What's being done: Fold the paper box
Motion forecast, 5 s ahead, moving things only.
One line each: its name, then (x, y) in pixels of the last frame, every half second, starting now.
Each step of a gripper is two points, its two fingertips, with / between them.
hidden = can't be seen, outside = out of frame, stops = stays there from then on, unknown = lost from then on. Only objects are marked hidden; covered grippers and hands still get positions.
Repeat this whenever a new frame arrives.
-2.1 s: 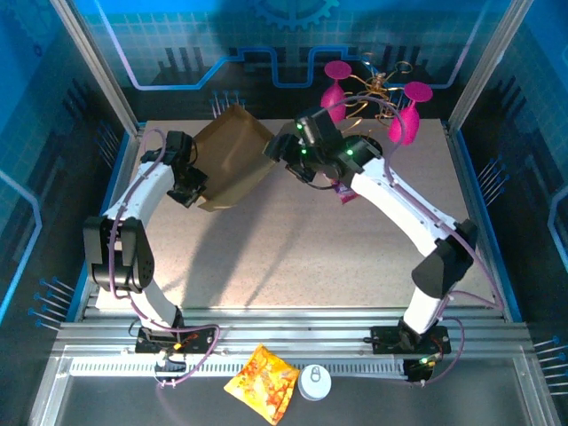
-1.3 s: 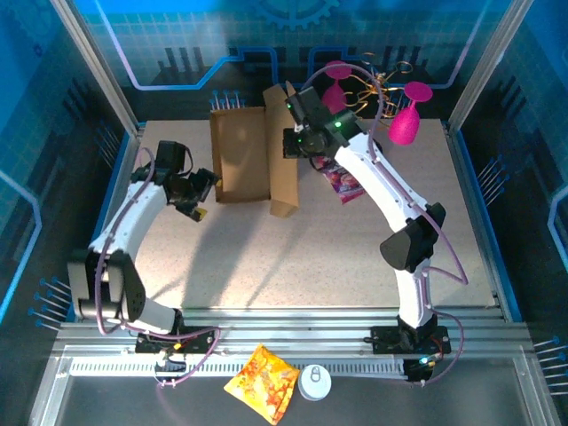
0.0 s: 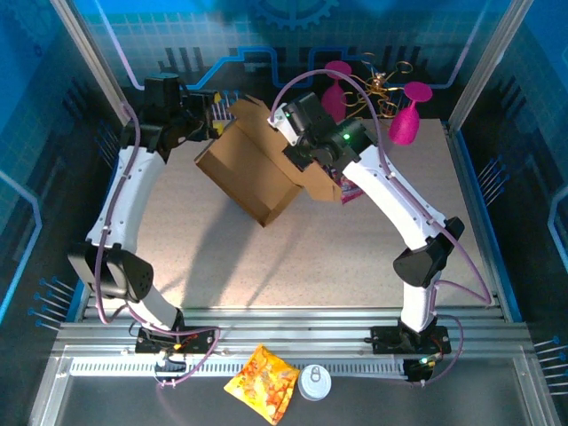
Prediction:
brown cardboard box: (266, 162) (266, 161) (267, 165) (268, 170) (268, 175) (265, 184) (266, 187) (267, 190) (262, 188) (258, 183) (260, 177)
robot's left gripper: (221, 123)/(219, 101) (239, 119)/(236, 106) (250, 141)/(246, 129) (253, 152)/(249, 138) (238, 170)/(233, 147) (200, 145)/(197, 125) (230, 152)/(230, 132) (235, 160)/(232, 139) (238, 165)/(236, 148) (237, 158)/(236, 155) (231, 153)/(231, 151)
robot's right gripper: (298, 145)/(298, 145) (296, 146)/(297, 146) (292, 150)/(293, 150) (289, 156)/(289, 156) (298, 149)/(298, 149) (294, 148)/(294, 148) (291, 147)/(291, 147) (289, 151)/(289, 151) (279, 156)/(279, 156) (277, 155)/(277, 155) (318, 111)/(348, 95)

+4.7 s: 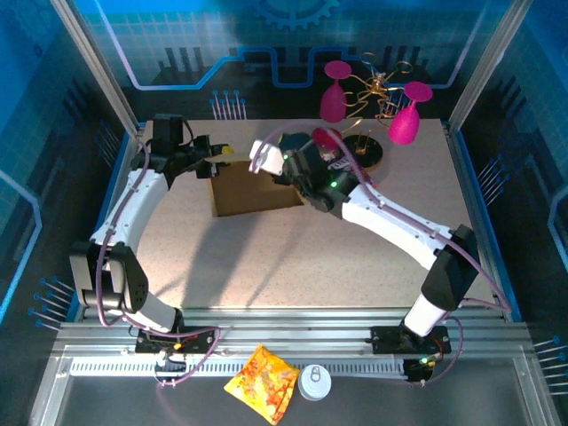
brown cardboard box: (257, 182) (261, 173) (265, 164) (265, 168) (265, 175) (266, 181) (266, 190) (265, 201) (264, 211) stops
robot's left gripper: (233, 156)/(233, 154) (233, 151)/(232, 149) (234, 145)/(234, 143) (235, 149)/(235, 147) (235, 155)/(235, 153) (235, 158)/(235, 156) (233, 174)/(233, 170) (227, 208)/(230, 194) (214, 214)/(224, 197) (208, 219)/(218, 206) (213, 234)/(221, 223)
robot's right gripper: (277, 158)/(283, 141) (354, 97)/(382, 98) (331, 134)/(353, 142) (314, 140)/(332, 147) (310, 154)/(327, 161) (306, 156)/(317, 164) (302, 172)/(311, 177) (295, 184)/(304, 187) (297, 189)/(306, 191) (298, 192)/(307, 193) (301, 203)/(310, 203)

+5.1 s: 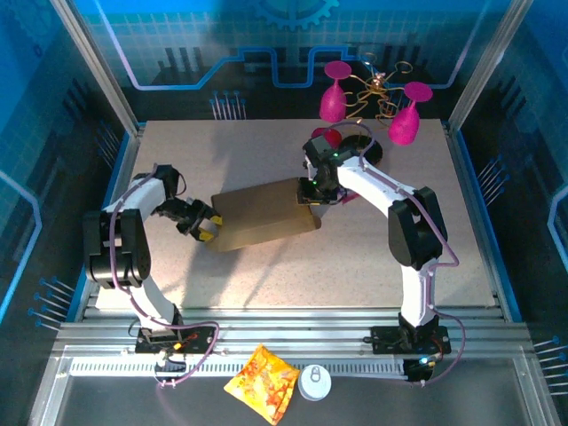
brown cardboard box: (263, 214) (263, 217) (257, 209) (252, 206) (254, 207) (254, 207) (253, 206) (252, 206) (250, 188) (262, 173) (264, 172)
robot's left gripper: (213, 236)/(221, 225) (213, 237)/(219, 229) (216, 234)/(217, 232) (216, 236)/(216, 236) (215, 238)/(216, 238) (215, 241)/(216, 240) (215, 241)/(215, 241) (205, 245)/(216, 235) (190, 217)/(201, 194) (204, 196)/(205, 168) (221, 194)/(218, 165)
robot's right gripper: (302, 203)/(311, 203) (299, 204)/(314, 204) (303, 200)/(320, 204) (297, 195)/(313, 199) (300, 183)/(316, 185) (288, 183)/(305, 184) (276, 186)/(290, 189) (279, 190)/(286, 193) (282, 174)/(289, 182) (303, 167)/(308, 179) (306, 165)/(311, 178)

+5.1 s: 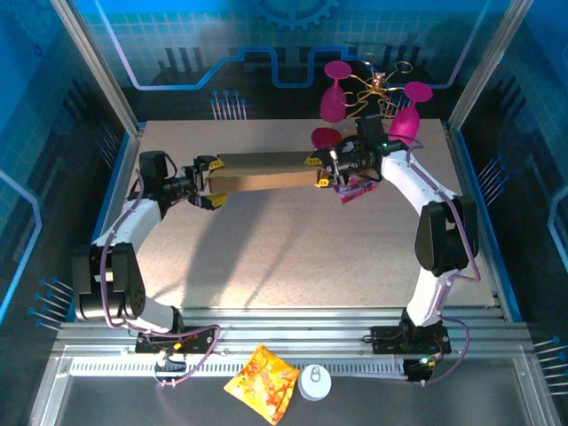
brown cardboard box: (264, 172) (262, 184) (260, 197) (257, 201) (251, 194) (248, 191) (248, 189) stops
robot's left gripper: (226, 193)/(224, 166) (227, 194)/(226, 187) (225, 217)/(224, 209) (222, 220)/(221, 213) (217, 212)/(215, 205) (216, 211)/(215, 203) (215, 209)/(214, 202) stops
robot's right gripper: (306, 166)/(311, 179) (307, 169)/(315, 188) (323, 165)/(337, 177) (314, 199)/(333, 202) (299, 189)/(312, 194) (293, 177)/(301, 181) (295, 175)/(302, 178) (308, 164)/(320, 166) (302, 163)/(313, 157) (298, 158)/(304, 154) (298, 158)/(298, 158)

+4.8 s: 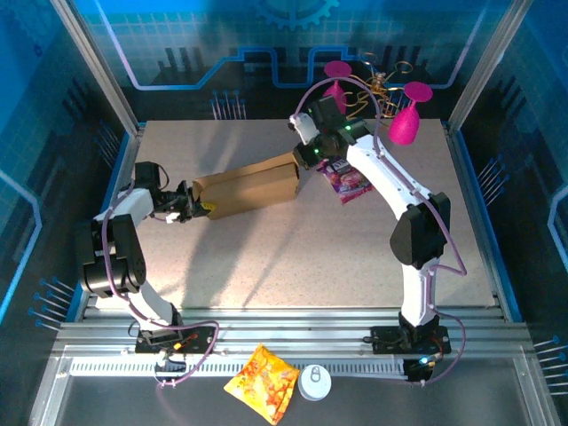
robot's left gripper: (215, 206)/(214, 199) (215, 205)/(214, 198) (215, 204)/(214, 197) (210, 209)/(204, 187) (178, 191)/(178, 170) (179, 175)/(191, 166) (178, 178)/(191, 173) (185, 177)/(188, 176) (188, 175)/(188, 175) stops

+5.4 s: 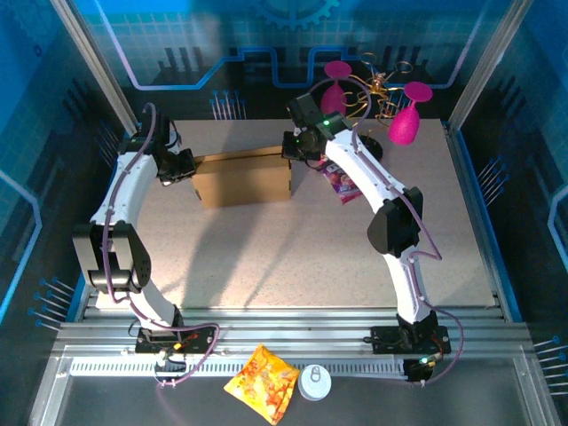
robot's left gripper: (191, 175)/(191, 175) (192, 178)/(193, 178) (190, 185)/(201, 175) (188, 185)/(194, 164) (198, 180)/(197, 157) (201, 182)/(201, 164) (202, 182)/(201, 169) (201, 183)/(201, 171) stops
robot's right gripper: (290, 156)/(291, 156) (291, 162)/(291, 162) (293, 163)/(293, 163) (293, 163)/(293, 163) (293, 163)/(293, 163) (292, 163)/(293, 163) (292, 163)/(293, 163) (289, 169)/(302, 170) (275, 163)/(292, 171) (288, 157)/(297, 168) (289, 166)/(292, 170)

